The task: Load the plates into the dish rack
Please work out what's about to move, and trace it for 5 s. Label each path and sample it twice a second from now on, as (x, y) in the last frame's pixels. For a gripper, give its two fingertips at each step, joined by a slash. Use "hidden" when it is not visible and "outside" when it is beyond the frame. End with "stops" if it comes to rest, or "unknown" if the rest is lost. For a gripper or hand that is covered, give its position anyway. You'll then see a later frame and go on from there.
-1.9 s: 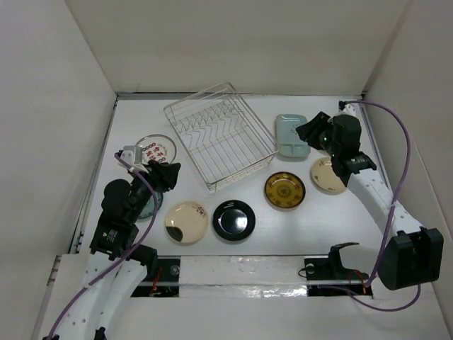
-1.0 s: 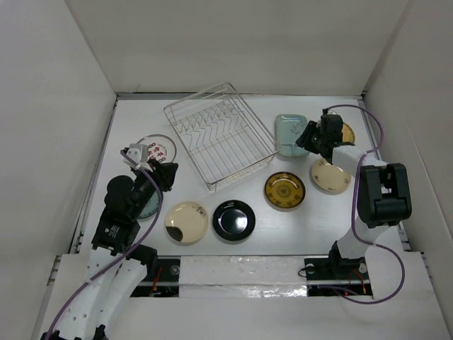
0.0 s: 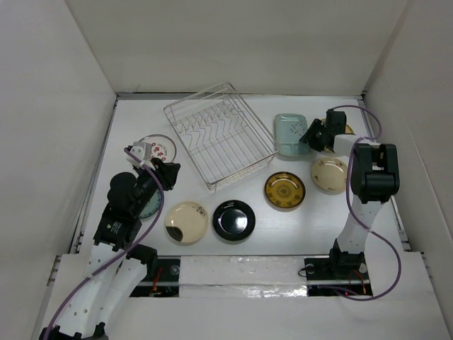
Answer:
pale green rectangular plate: (292, 135) (294, 129) (292, 108) (272, 85) (252, 101) hidden hidden (235, 110) stops
round woven bamboo plate: (333, 135) (333, 135) (333, 135) (333, 135) (333, 135) (333, 135) (333, 135) (333, 135) (333, 135) (333, 135) (310, 113)
robot's right gripper: (300, 141)/(306, 144) (300, 139)/(300, 139) (316, 117)/(316, 117) (273, 75)/(273, 75) (266, 98)/(266, 98) (255, 99)/(255, 99) (246, 95)/(246, 95) (243, 96)/(249, 91) (361, 113)/(366, 118) (347, 146)/(349, 153) (341, 137)/(341, 137)

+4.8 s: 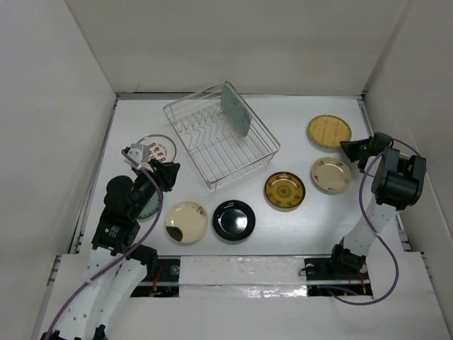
round woven bamboo plate: (329, 132) (282, 86) (247, 69) (232, 94) (229, 109) (229, 109) (229, 109) (229, 109) (229, 109) hidden hidden
cream plate with small motifs: (331, 175) (331, 175) (331, 175) hidden (331, 175) (331, 175) (326, 170) (269, 115) (228, 88) (222, 103) hidden
robot's right gripper: (342, 143)/(342, 143) (316, 87)/(316, 87) (254, 71)/(254, 71) (244, 91)/(244, 91) (237, 109)/(249, 105) (348, 167)/(351, 171) (343, 184)/(343, 184) (310, 111)/(310, 111) (239, 91)/(239, 91) (239, 96)/(239, 96) (235, 105)/(235, 105)

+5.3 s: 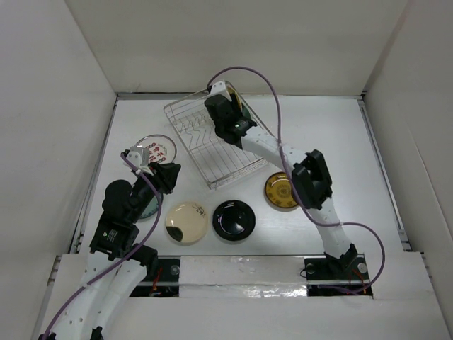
yellow patterned plate with brown rim: (285, 190) (285, 190) (286, 187) (295, 144) (219, 95) hidden (216, 118) stops
robot's left gripper: (175, 163)/(179, 164) (174, 163)/(178, 164) (174, 163)/(178, 164) (174, 163)/(178, 164) (174, 163)/(178, 164) (173, 162)/(178, 163) (164, 155)/(181, 156) (136, 125)/(155, 126) (145, 123)/(162, 127) (152, 122)/(169, 127) (144, 135)/(165, 137)
robot's right gripper: (228, 112)/(238, 109) (305, 169)/(314, 173) (301, 191)/(303, 193) (315, 155)/(315, 155) (235, 85)/(235, 85) (234, 95)/(234, 95) (218, 117)/(227, 112) (242, 132)/(242, 132) (250, 210)/(261, 207) (249, 208)/(250, 208) (249, 213)/(249, 213)

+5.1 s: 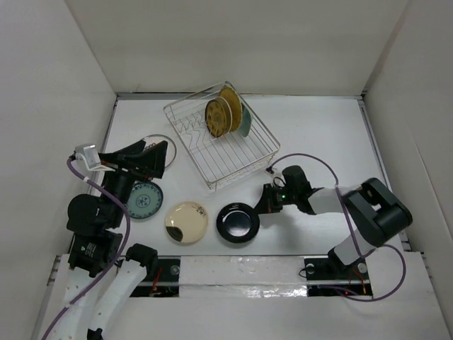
glossy black plate: (238, 222) (222, 147) (214, 101) hidden hidden hidden hidden (208, 121) stops
cream plate with dark green patch: (186, 222) (186, 222) (186, 222) (186, 222) (186, 222) (186, 222) (186, 222) (186, 222) (186, 223) (186, 224) (188, 186)
robot's left gripper: (144, 140)/(166, 140) (146, 162)/(156, 160) (147, 162)/(149, 162) (148, 162)/(150, 161) stops
robot's right gripper: (251, 212)/(251, 212) (243, 103)/(243, 103) (231, 95)/(231, 95) (223, 107)/(223, 107) (221, 104)/(221, 104) (223, 100)/(223, 100) (215, 112)/(224, 109) (218, 170)/(218, 170) (205, 213)/(210, 212) (205, 220)/(205, 220) (207, 177)/(207, 177)

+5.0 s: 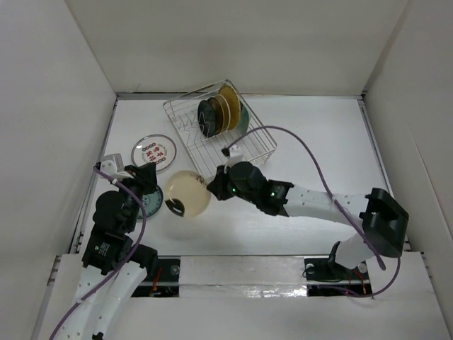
cream plate with dark green patch: (188, 193) (188, 110) hidden hidden hidden (200, 121) (200, 121) (200, 121) (200, 121) hidden hidden
blue patterned plate: (142, 200) (142, 200) (142, 200) (142, 200) (142, 200) (142, 200) (142, 200) (144, 198) (153, 191) hidden hidden
robot's left gripper: (151, 162)/(153, 162) (150, 162)/(152, 162) (150, 162)/(153, 162) (151, 162)/(154, 162) (152, 162)/(154, 161) (144, 162)/(145, 162) (135, 164)/(136, 164) (135, 165)/(137, 165) (136, 165)/(138, 165) (139, 164)/(142, 163) (141, 163)/(143, 162)
robot's right gripper: (208, 184)/(208, 184) (209, 106)/(209, 106) (220, 107)/(220, 107) (218, 110)/(218, 110) (209, 121)/(216, 119) (174, 154)/(174, 154) (161, 198)/(169, 194) (158, 197)/(158, 197) (175, 159)/(175, 159) (211, 107)/(211, 107) (211, 113)/(211, 113)

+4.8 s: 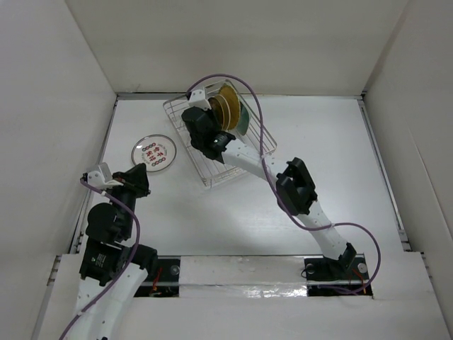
white plate with red characters: (154, 153) (154, 153) (154, 153) (154, 153) (154, 153) (155, 153) (151, 147) (154, 140) (171, 146) (188, 103) (193, 103)
robot's left gripper: (141, 163)/(143, 163) (147, 163)/(152, 161) (163, 158)/(164, 157) (139, 170)/(145, 160) (142, 174)/(145, 164) (145, 165)/(146, 164) (133, 165)/(133, 163) (135, 159)/(136, 158) (149, 162)/(150, 161) (123, 154)/(146, 148) (132, 167)/(155, 161)
robot's right gripper: (213, 111)/(213, 111) (205, 115)/(208, 115) (208, 122)/(208, 122) (195, 134)/(200, 131) (193, 138)/(197, 135) (198, 135)/(203, 132) (197, 137)/(197, 137) (183, 151)/(194, 142) (189, 145)/(189, 145) (203, 121)/(203, 121) (205, 101)/(205, 101)

